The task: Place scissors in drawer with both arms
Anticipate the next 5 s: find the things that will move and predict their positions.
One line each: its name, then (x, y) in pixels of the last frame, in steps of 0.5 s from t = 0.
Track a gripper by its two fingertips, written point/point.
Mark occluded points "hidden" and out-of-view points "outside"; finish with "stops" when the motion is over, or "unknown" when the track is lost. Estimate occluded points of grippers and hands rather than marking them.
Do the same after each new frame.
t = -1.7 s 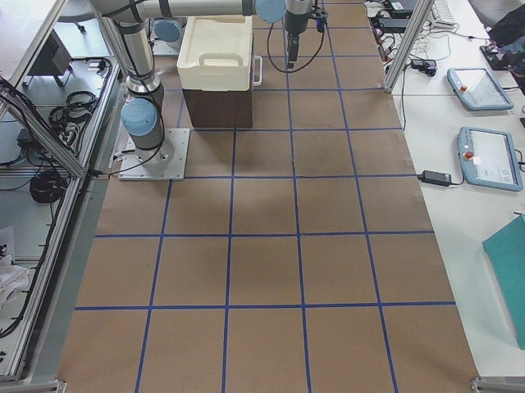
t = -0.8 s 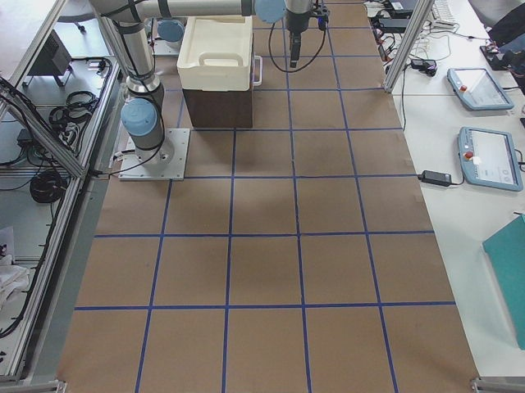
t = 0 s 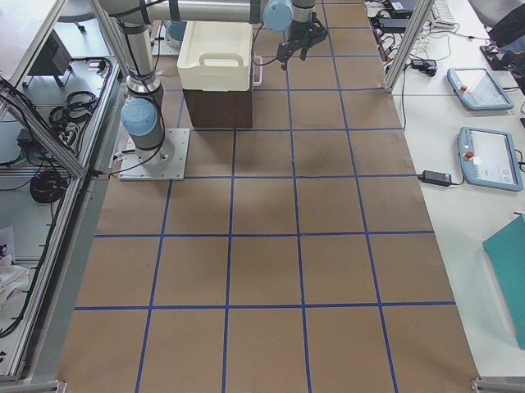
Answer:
robot's left gripper: outside outside (301, 2)/(286, 3) (297, 10)/(283, 9) (295, 14)/(280, 12) (294, 15)/(280, 13) (295, 14)/(282, 13) (294, 16)/(282, 15) (292, 16)/(284, 15) (292, 13)/(287, 13) (294, 11)/(288, 11)
robot's right gripper: (302, 61)/(284, 69) (297, 67)/(277, 68) (291, 70)/(271, 69) (285, 72)/(266, 69) (280, 74)/(261, 69) (278, 76)/(259, 69) (276, 76)/(258, 70) (275, 77)/(257, 71) (275, 79)/(258, 73) stops

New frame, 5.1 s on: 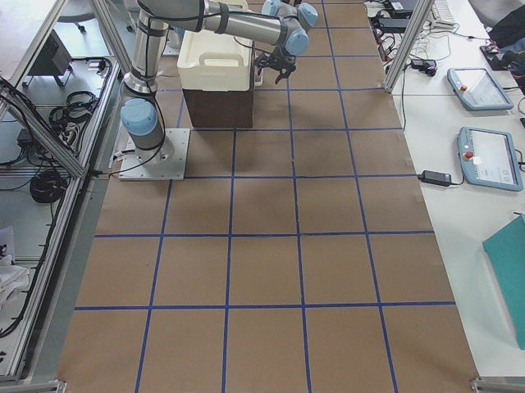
wooden drawer with white handle: (235, 75) (241, 74) (248, 74) (253, 74) (257, 74) (262, 74) (266, 75) (268, 75) stops
robot's left gripper: (294, 11)/(289, 11) (299, 3)/(293, 3) outside/(298, 1) (300, 1)/(294, 2) (298, 1)/(292, 2) (297, 3)/(290, 4) (297, 6)/(290, 7) (294, 2)/(286, 3) outside (291, 0)/(284, 0) (291, 1)/(284, 0)
robot's right gripper: (275, 83)/(258, 76) (286, 80)/(267, 76) (291, 77)/(272, 75) (296, 74)/(278, 74) (301, 73)/(282, 73) (306, 75)/(287, 75) (310, 74)/(291, 75) (313, 73)/(295, 74) (316, 73)/(297, 75) (318, 73)/(300, 75) (321, 73)/(302, 75)

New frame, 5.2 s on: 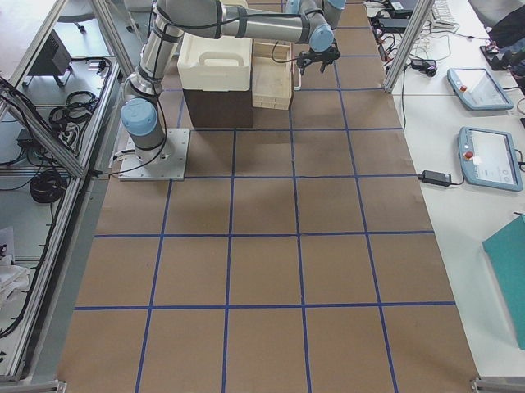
robot's left gripper: (292, 1)/(284, 1) (292, 1)/(285, 1) (292, 2)/(285, 2) (291, 3)/(284, 2) (291, 3)/(284, 3) (291, 3)/(283, 3) (290, 4)/(283, 4) (290, 4)/(283, 4) (290, 4)/(283, 4) (290, 6)/(282, 6) (283, 23)/(276, 23)
robot's right gripper: (320, 73)/(302, 75) (316, 74)/(297, 75) (314, 77)/(296, 76) (314, 78)/(296, 78) (313, 80)/(295, 79) (314, 80)/(296, 80) (318, 80)/(300, 81) (320, 79)/(302, 81) (320, 71)/(301, 73) (323, 62)/(306, 69) (326, 60)/(318, 74)

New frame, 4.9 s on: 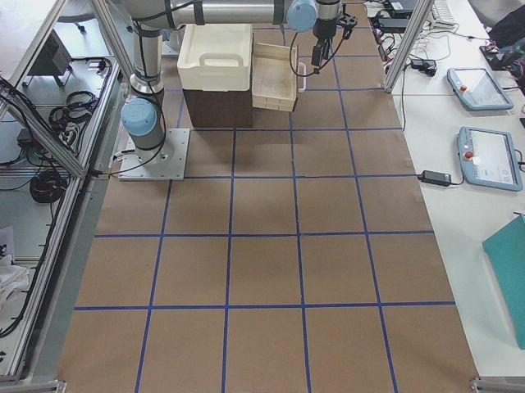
orange-handled scissors: (281, 18) (278, 35) (275, 51) (271, 63) (270, 68) (270, 72) stops
robot's left gripper: (285, 19)/(277, 19) (281, 41)/(273, 41) (278, 56)/(271, 56) (274, 64)/(267, 64) (275, 70)/(268, 70) (273, 73)/(266, 72) (274, 73)/(264, 73) (278, 71)/(262, 71) (288, 53)/(271, 55) (297, 22)/(280, 26) outside/(277, 4)
robot's right gripper: (325, 60)/(316, 73) (326, 60)/(321, 74) (321, 59)/(321, 73) (320, 52)/(320, 69) (315, 46)/(314, 64) (305, 47)/(304, 65) (303, 51)/(301, 67) (302, 52)/(301, 68) (300, 51)/(299, 68) stops

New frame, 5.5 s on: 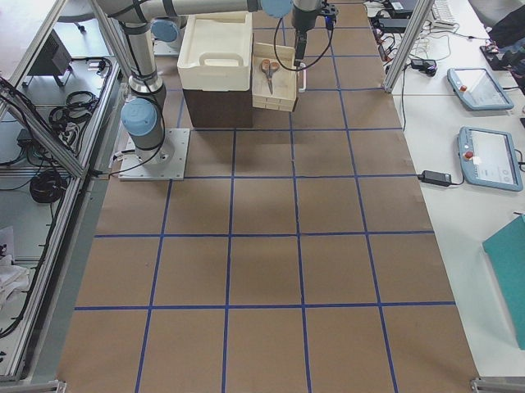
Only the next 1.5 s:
robot's left gripper: outside/(281, 1) outside outside outside

